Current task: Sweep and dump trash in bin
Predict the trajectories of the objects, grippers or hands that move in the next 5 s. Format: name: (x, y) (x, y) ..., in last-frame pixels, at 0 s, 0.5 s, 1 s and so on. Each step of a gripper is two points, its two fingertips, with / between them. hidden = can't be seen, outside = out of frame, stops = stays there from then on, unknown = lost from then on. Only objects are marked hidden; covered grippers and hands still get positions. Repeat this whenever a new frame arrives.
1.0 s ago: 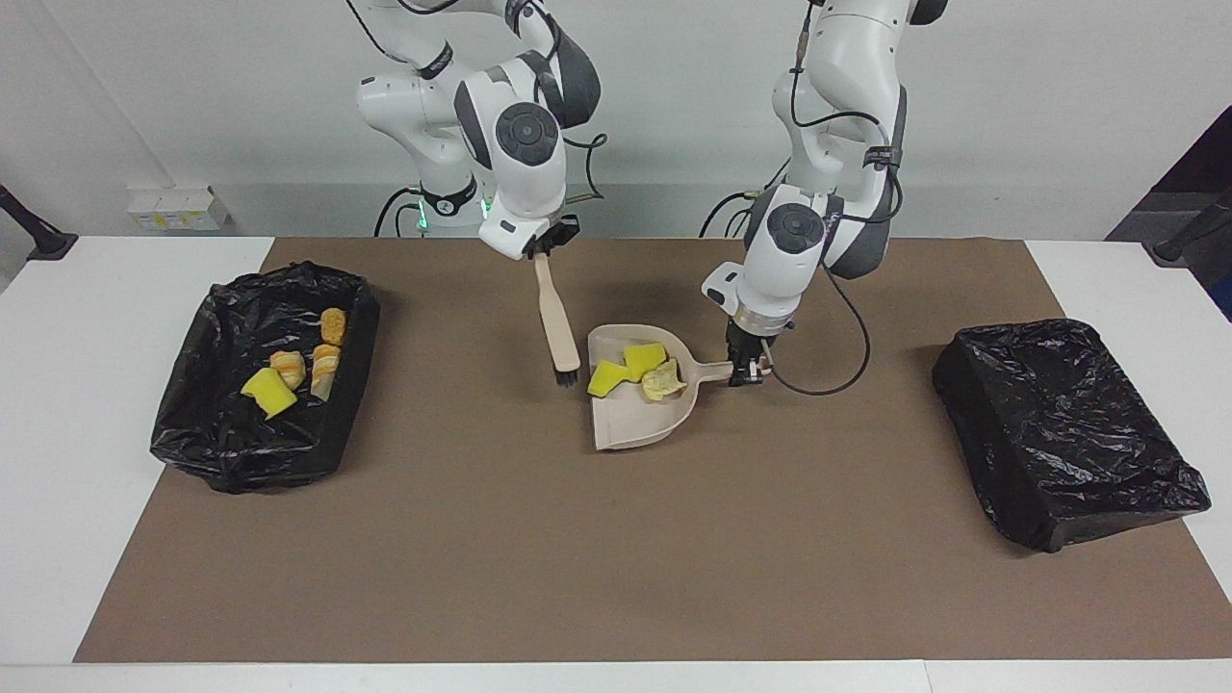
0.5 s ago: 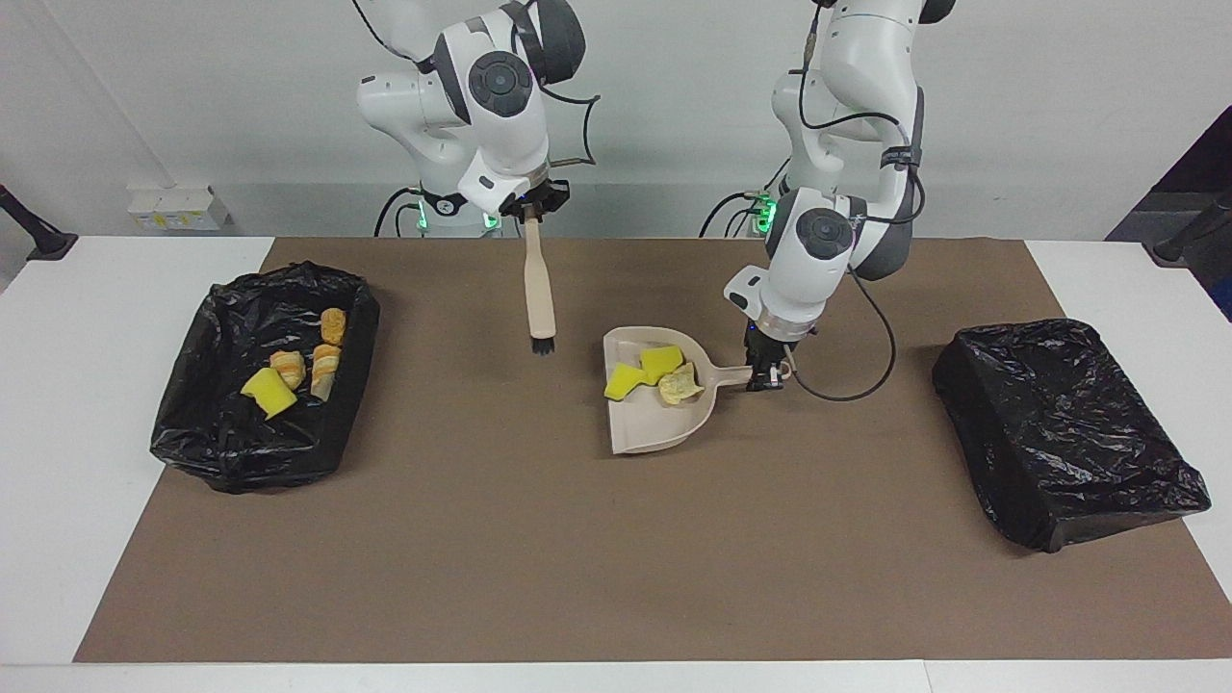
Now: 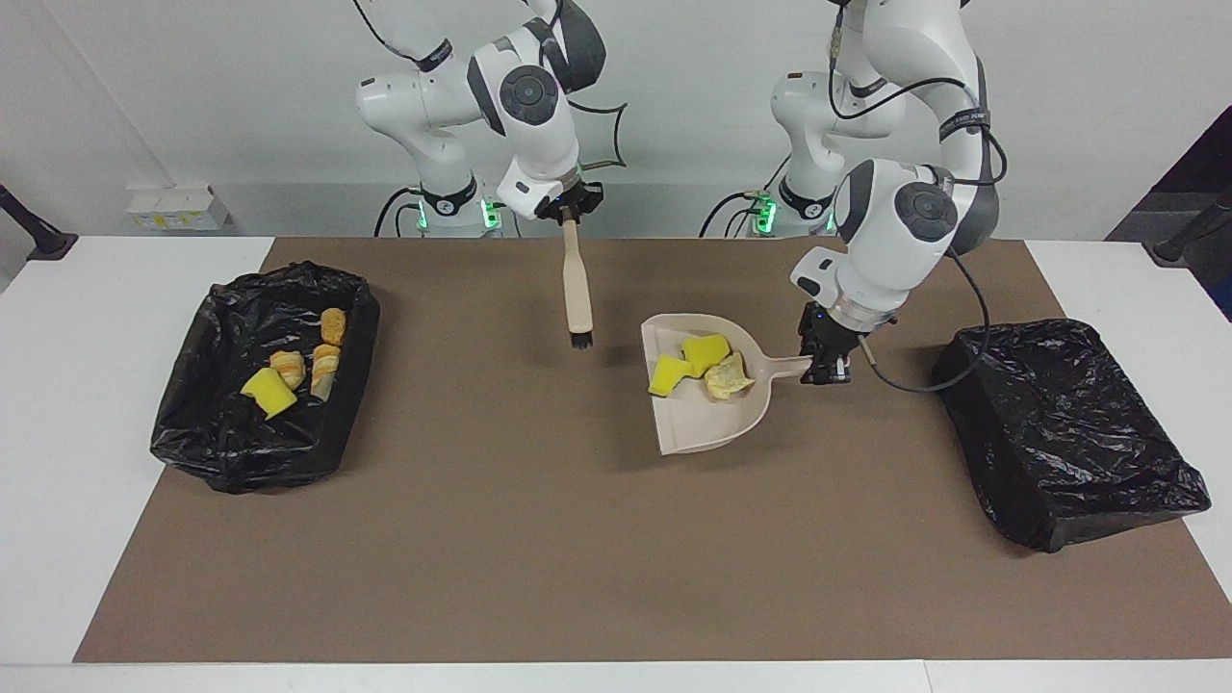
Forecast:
beige hand brush: (576, 281) (608, 294) (616, 300) stops
beige dustpan: (708, 381) (791, 381) (862, 372) (923, 358) (1002, 348) (1081, 356) (1140, 372) (1160, 364) (1099, 347) (979, 373) (877, 419)
small yellow sponge piece: (668, 375) (749, 375) (820, 366) (880, 351) (956, 344) (1016, 366) (1021, 388) (1015, 383) hidden hidden (1016, 383)
larger yellow sponge piece: (705, 352) (783, 352) (850, 344) (908, 331) (985, 320) (1056, 328) (1073, 356) (1058, 379) hidden hidden (1065, 381)
pale crumpled food scrap: (728, 379) (806, 379) (878, 370) (939, 356) (1018, 345) (1096, 349) (1108, 378) (1080, 408) (1090, 412) stops
robot's left gripper: (801, 366)/(806, 382) (885, 367)/(891, 383) (956, 358)/(965, 375) (1017, 345)/(1027, 362) (1096, 331)/(1106, 348) (1197, 325)/(1208, 342) outside outside (1213, 253)/(1230, 270) (1069, 296)/(1085, 312) (958, 344)/(975, 359)
robot's right gripper: (561, 221)/(575, 220) (598, 237)/(611, 236) (605, 250)/(617, 249) (604, 255)/(617, 254) (591, 261)/(630, 258) (558, 289)/(608, 284) (474, 318)/(532, 318) (397, 298)/(460, 303) (349, 256)/(415, 264) (274, 194)/(345, 202) (244, 202)/(311, 209)

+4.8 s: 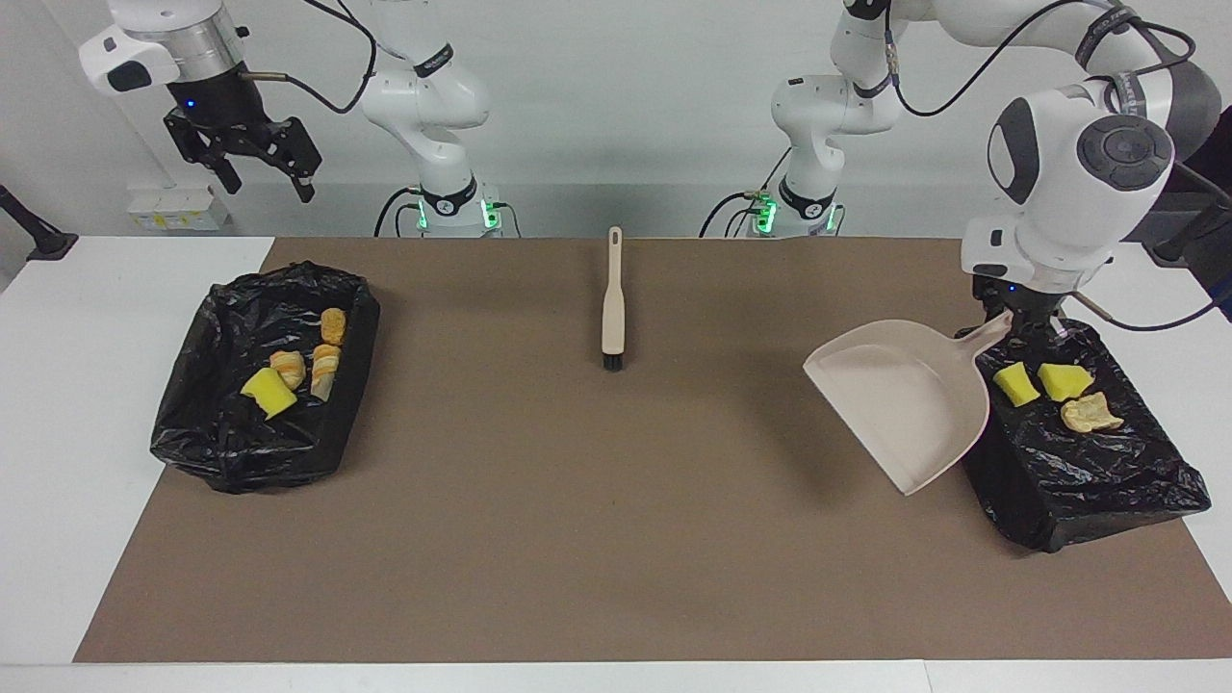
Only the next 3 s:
beige dustpan: (907, 398) (815, 462) (730, 489) (682, 499) (670, 503) stops
robot's left gripper: (993, 324)/(1009, 340) (860, 373)/(879, 384) (737, 392)/(756, 397) (659, 409)/(677, 411) (644, 417)/(675, 416) (694, 407)/(747, 399) (787, 389)/(844, 388)
robot's right gripper: (238, 189)/(306, 197) (249, 211)/(315, 219) (251, 213)/(316, 221) (246, 220)/(313, 226) stops

